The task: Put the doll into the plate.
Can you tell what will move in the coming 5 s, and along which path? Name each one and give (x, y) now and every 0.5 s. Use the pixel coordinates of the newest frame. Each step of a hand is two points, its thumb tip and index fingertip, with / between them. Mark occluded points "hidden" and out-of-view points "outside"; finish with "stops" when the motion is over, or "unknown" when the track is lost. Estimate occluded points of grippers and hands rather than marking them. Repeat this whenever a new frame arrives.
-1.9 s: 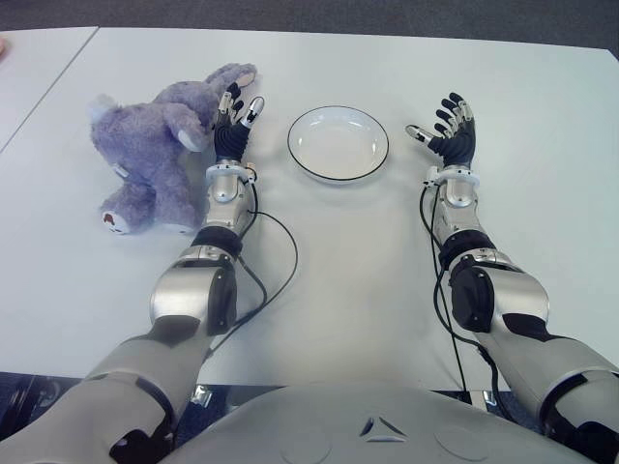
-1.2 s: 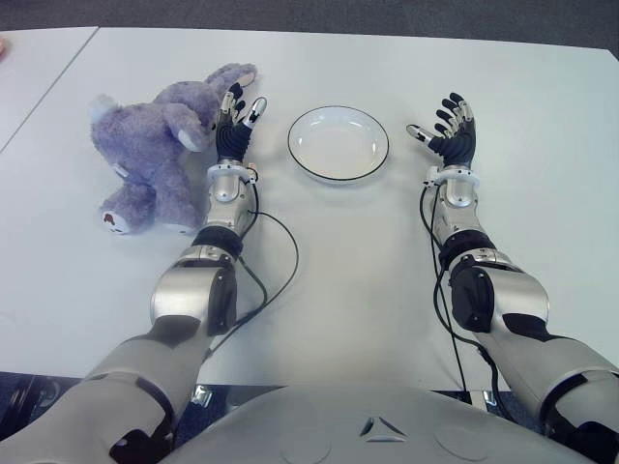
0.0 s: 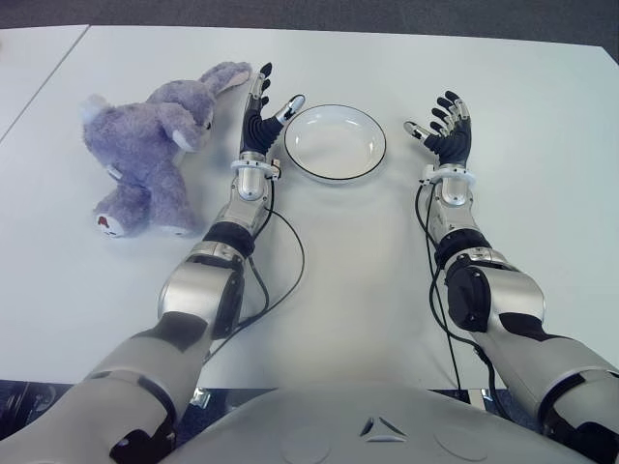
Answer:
left robot hand: (302, 97)/(269, 64) (290, 71)/(253, 28) (279, 50)/(232, 5) (269, 36)/(204, 0) (262, 14)/(171, 0) (274, 22)/(181, 0) (257, 54)/(202, 0) (255, 69)/(218, 0) (240, 106)/(228, 2) (215, 136)/(211, 40) (193, 161)/(193, 79)

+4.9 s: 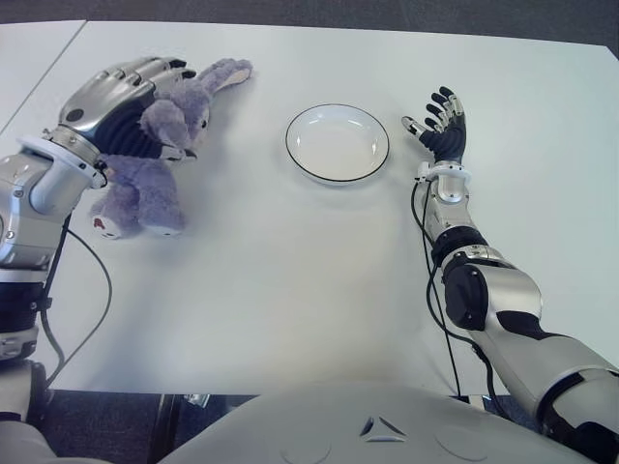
purple plush rabbit doll: (152, 148) (152, 148) (150, 147) (148, 146) (144, 143) (143, 141) (145, 140) (144, 140) (144, 140) (145, 136) (143, 131)
left robot hand: (196, 157)/(195, 73) (182, 177)/(182, 101) (169, 182)/(167, 109) (161, 178)/(157, 106) (153, 171)/(150, 97) (152, 160)/(148, 83) (170, 148)/(160, 69) (179, 142)/(164, 64) (181, 143)/(166, 69) (184, 147)/(167, 80) (177, 144)/(160, 85)
right robot hand: (403, 119)/(441, 88) (405, 118)/(441, 89) (405, 119)/(440, 89) (406, 119)/(441, 89) (408, 119)/(440, 89) (408, 119)/(440, 90) (407, 120)/(442, 90) (410, 119)/(440, 89) (417, 120)/(440, 90) (421, 122)/(442, 90) (424, 123)/(444, 90)

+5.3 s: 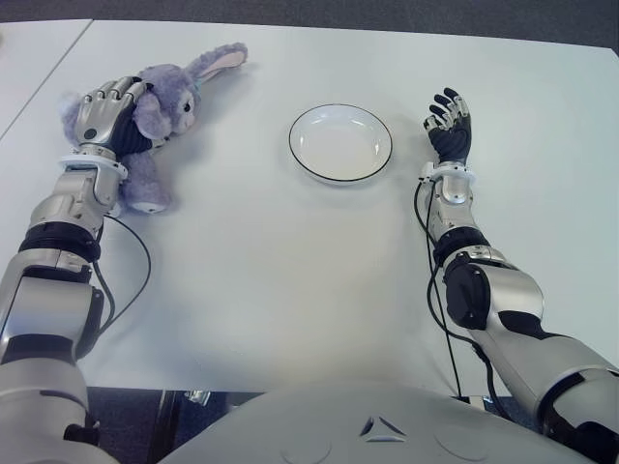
purple plush rabbit doll: (141, 129) (143, 123) (143, 121) (144, 120) (152, 119) (173, 110) (192, 90) (211, 72) (227, 59) (242, 47) (265, 43)
left robot hand: (169, 139)/(153, 86) (158, 129)/(148, 84) (159, 126)/(148, 84) (161, 126)/(149, 84) (169, 124)/(158, 81) (189, 114)/(182, 69) (206, 96)/(204, 43) (223, 79)/(225, 21) (237, 63)/(242, 12) (252, 48)/(258, 3) (277, 42)/(285, 0)

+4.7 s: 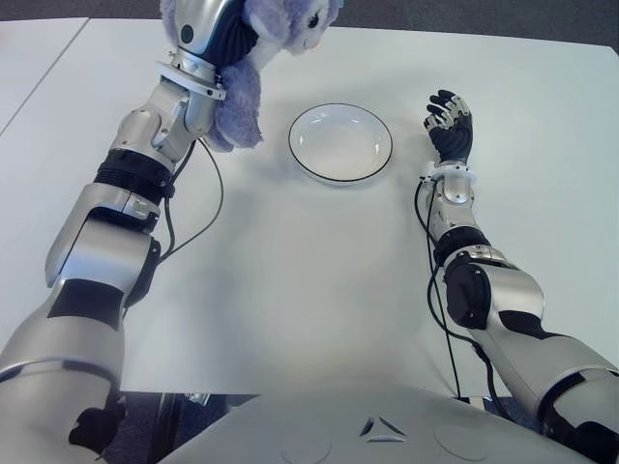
purple plush rabbit doll: (249, 42) (277, 44) (305, 49) (334, 54) (359, 66) (371, 81) (375, 86) (373, 92) (371, 99) (368, 107) (358, 108)
left robot hand: (258, 42)/(265, 0) (289, 42)/(299, 0) (317, 46)/(331, 0) (345, 50)/(363, 0) (366, 64)/(391, 8) (377, 77)/(405, 23) (381, 82)/(410, 28) (379, 88)/(407, 37) (376, 96)/(403, 46) (374, 103)/(398, 56) (364, 104)/(386, 59)

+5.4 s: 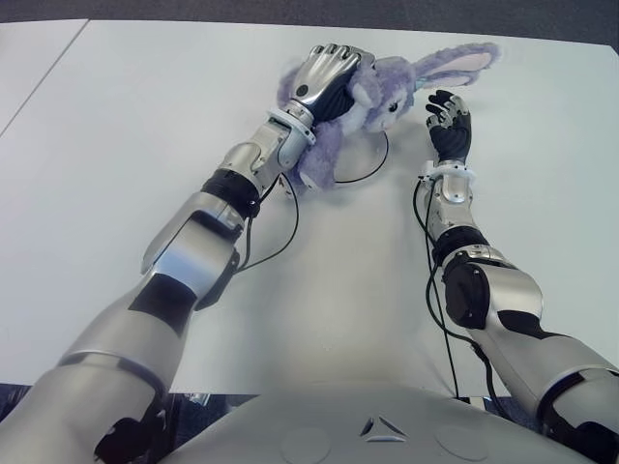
purple plush rabbit doll: (348, 108) (334, 106) (323, 106) (318, 106) (312, 104) (308, 103) stops
white plate with dark rim: (336, 144) (324, 141) (312, 138) (307, 137) (302, 136) (297, 134) stops
left robot hand: (355, 104)/(375, 61) (343, 102)/(362, 59) (334, 101)/(352, 58) (330, 100)/(349, 60) (325, 98)/(343, 58) (323, 99)/(341, 60) (323, 104)/(340, 63) (323, 109)/(338, 64) stops

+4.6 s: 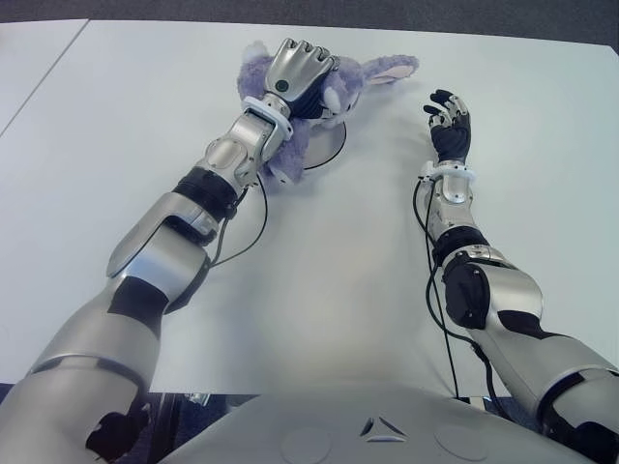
purple plush rabbit doll: (306, 103) (307, 104) (307, 106) (308, 109) (311, 117) (313, 123) (313, 124) (315, 128) (317, 132) stops
left robot hand: (323, 110)/(339, 65) (325, 113)/(339, 66) (328, 117)/(339, 68) (332, 124)/(340, 73) (351, 139)/(366, 75) (363, 150)/(379, 78) (362, 151)/(377, 80) (366, 164)/(384, 92) (371, 181)/(393, 108) (375, 191)/(402, 117) (380, 185)/(409, 112)

